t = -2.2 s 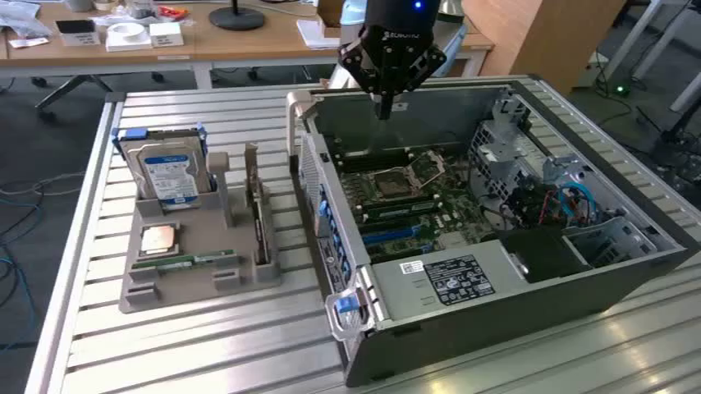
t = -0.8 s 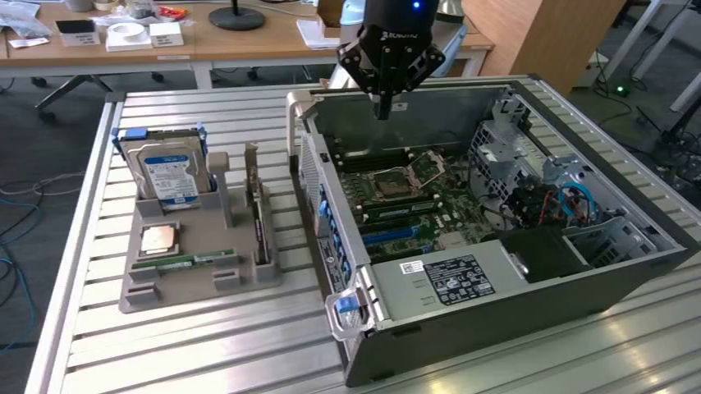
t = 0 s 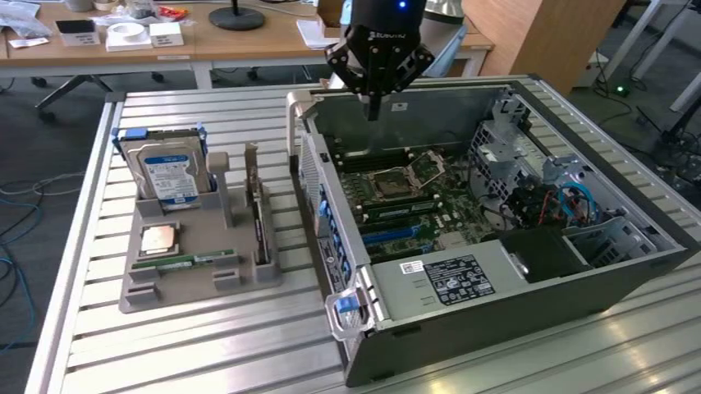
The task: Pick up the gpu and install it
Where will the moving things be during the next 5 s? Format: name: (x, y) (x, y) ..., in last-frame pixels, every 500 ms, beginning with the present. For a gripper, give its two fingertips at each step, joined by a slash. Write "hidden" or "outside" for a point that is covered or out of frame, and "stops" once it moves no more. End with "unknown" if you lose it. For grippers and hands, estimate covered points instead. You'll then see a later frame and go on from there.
black two-finger gripper: (370, 119)/(376, 119) (361, 120)/(366, 120) (352, 121)/(357, 121) (343, 122)/(348, 122) (333, 122)/(338, 122) (324, 123)/(329, 123) (316, 124)/(321, 124) (308, 125)/(313, 125) (302, 125)/(307, 125) stops

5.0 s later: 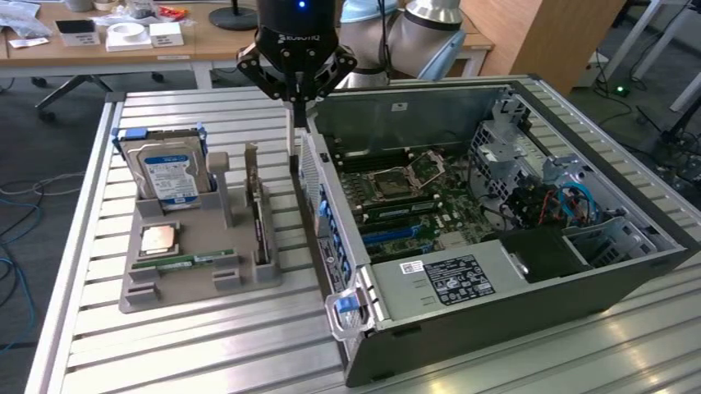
black two-finger gripper: (297, 126)/(303, 126) (297, 126)/(303, 126) (292, 126)/(298, 126) (284, 127)/(290, 127) (273, 128)/(280, 128) (263, 130)/(269, 130) (252, 131)/(259, 131) (244, 132)/(252, 132) stops

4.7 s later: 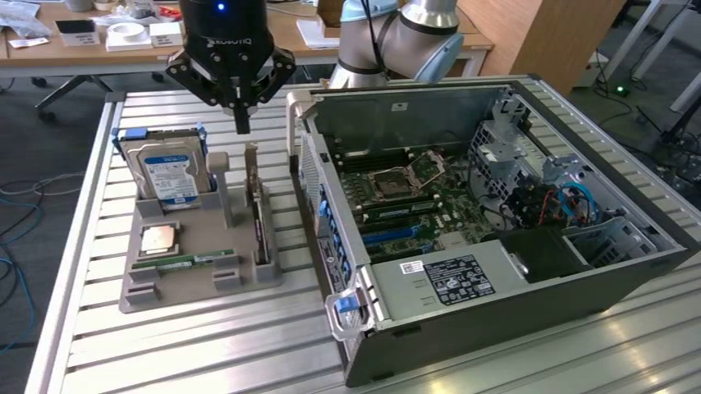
black two-finger gripper: (240, 132)/(248, 132) (240, 135)/(248, 135) (240, 138)/(248, 138) (241, 141)/(248, 141) (241, 143)/(249, 143) (241, 144)/(248, 144) (240, 144)/(248, 144) (238, 145)/(250, 144) (232, 145)/(255, 144) (227, 145)/(260, 144) (225, 147)/(262, 144)

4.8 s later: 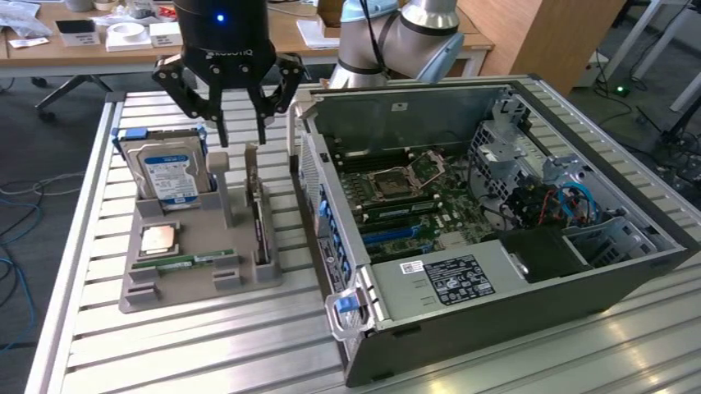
black two-finger gripper: (225, 146)/(262, 143) (225, 149)/(263, 146) (226, 154)/(263, 150) (227, 160)/(264, 156) (228, 164)/(264, 161) (229, 168)/(265, 165) (230, 172)/(265, 169) (230, 176)/(265, 173) (231, 181)/(265, 177) (232, 186)/(266, 183) (233, 191)/(266, 188)

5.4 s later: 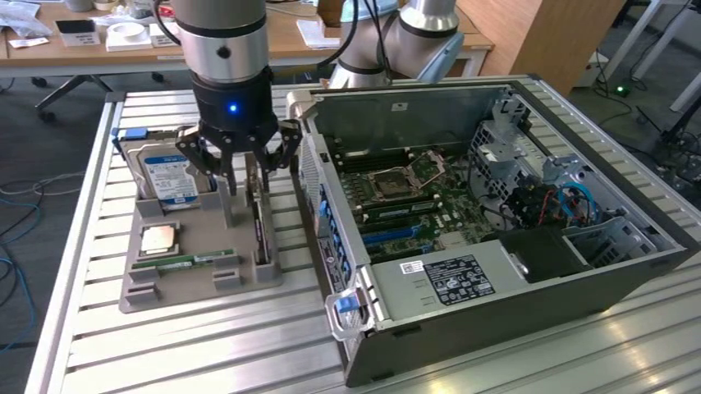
black two-finger gripper: (233, 195)/(266, 192) (234, 198)/(267, 194) (235, 201)/(267, 197) (236, 203)/(268, 200) (236, 205)/(269, 202) (237, 207)/(269, 204) (238, 211)/(270, 207) (240, 214)/(271, 211) (241, 218)/(271, 215) (242, 221)/(272, 218) (242, 224)/(272, 220)

